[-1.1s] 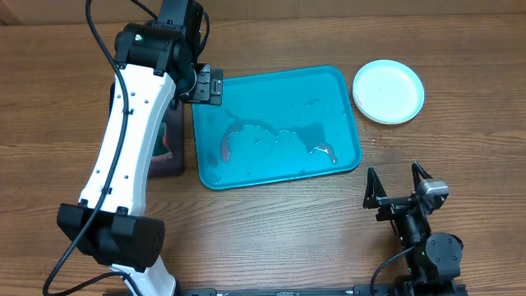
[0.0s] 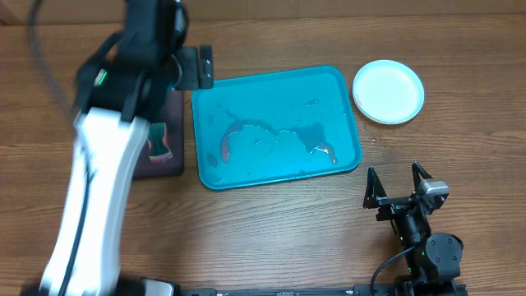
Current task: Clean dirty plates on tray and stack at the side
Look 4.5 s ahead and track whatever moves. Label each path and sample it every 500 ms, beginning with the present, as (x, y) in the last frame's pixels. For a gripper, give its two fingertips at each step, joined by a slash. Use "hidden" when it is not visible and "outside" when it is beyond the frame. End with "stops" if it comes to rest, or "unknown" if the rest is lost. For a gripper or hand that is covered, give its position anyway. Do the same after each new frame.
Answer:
robot's left gripper: (150, 61)/(202, 60) (135, 116)/(187, 119) (150, 164)/(195, 166) (149, 173)/(193, 175) stops

